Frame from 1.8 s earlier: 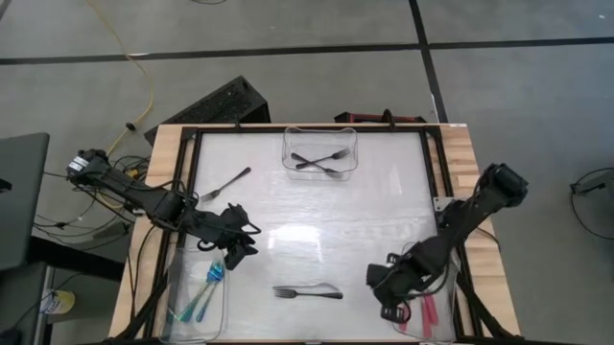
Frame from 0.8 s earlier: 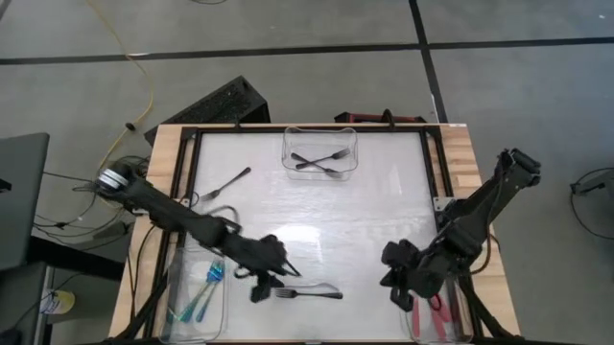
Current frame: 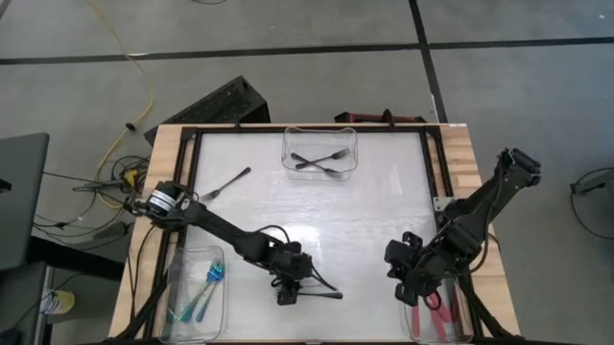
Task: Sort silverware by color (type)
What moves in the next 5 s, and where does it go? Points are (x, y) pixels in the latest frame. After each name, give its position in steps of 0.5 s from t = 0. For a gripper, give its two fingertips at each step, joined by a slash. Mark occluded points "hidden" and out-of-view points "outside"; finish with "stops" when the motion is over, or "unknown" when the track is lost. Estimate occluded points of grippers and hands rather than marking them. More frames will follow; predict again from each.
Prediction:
iridescent fork: (307, 287) (306, 284) (272, 279) (235, 273) (204, 277) (195, 285) (199, 288) stops
robot's left gripper: (305, 278)/(303, 288) (302, 281)/(302, 282) (298, 263)/(298, 263) (231, 280)/(231, 281) (199, 284)/(199, 284) (191, 289)/(192, 290) (200, 287)/(203, 300) (241, 195)/(246, 206) (231, 179)/(237, 187) (222, 184)/(227, 191) (225, 189)/(226, 189)
robot's right gripper: (389, 277)/(389, 276) (393, 273)/(393, 272) (392, 266)/(392, 266) (370, 253)/(370, 252) (356, 242)/(356, 241) (355, 238)/(355, 237) (359, 248)/(359, 247) (365, 260)/(365, 259) (362, 255)/(362, 254) (353, 243)/(354, 243) (354, 247)/(355, 246)

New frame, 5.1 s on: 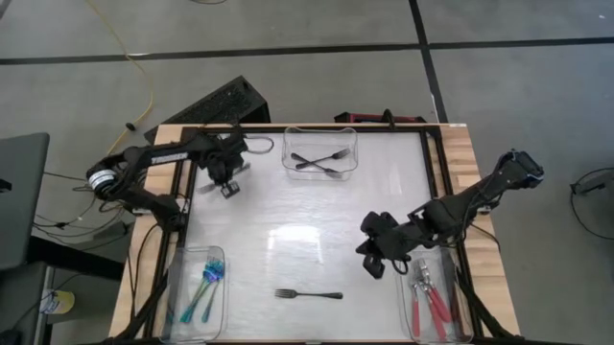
black fork: (224, 178) (272, 130) (315, 146) (316, 165) stops
black fork: (308, 294) (308, 294) (308, 294) (308, 294) (308, 294) (308, 294) (308, 294) (308, 294) (308, 281) (317, 172) (318, 152)
robot's left gripper: (224, 182)/(224, 182) (271, 134)/(271, 134) (313, 143)/(313, 143) (314, 143)/(316, 150) (304, 206)/(302, 217) (310, 282)/(307, 294) (311, 289)/(310, 300) (306, 290)/(305, 299) (306, 280)/(306, 280) (309, 173)/(309, 173) (310, 147)/(310, 147)
robot's right gripper: (356, 250)/(356, 250) (363, 257)/(363, 256) (364, 259)/(364, 258) (365, 261)/(365, 260) (364, 260)/(365, 259) (370, 266)/(370, 265) (376, 268)/(375, 267) (378, 268)/(377, 267) (380, 265)/(379, 264) (369, 249)/(369, 248) (361, 243)/(361, 243)

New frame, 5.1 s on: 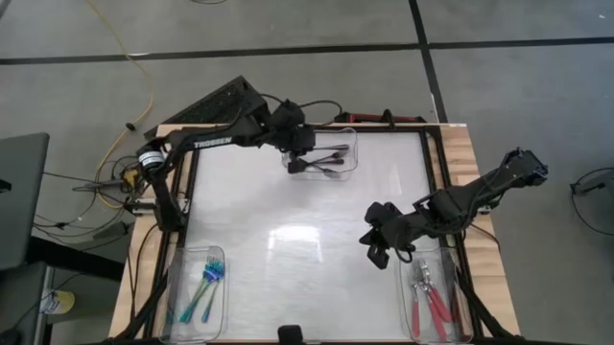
robot's left gripper: (313, 148)/(313, 148) (314, 142)/(316, 150) (276, 147)/(277, 155) (233, 182)/(233, 183) (223, 191)/(223, 191) (236, 200)/(236, 200) (238, 210)/(238, 210) (235, 214)/(235, 214) (230, 218)/(230, 218) (231, 212)/(231, 212) (242, 200)/(242, 200)
robot's right gripper: (360, 242)/(360, 241) (358, 240)/(359, 239) (361, 216)/(361, 216) (356, 197)/(356, 196) (367, 202)/(367, 201) (374, 202)/(374, 201) stops

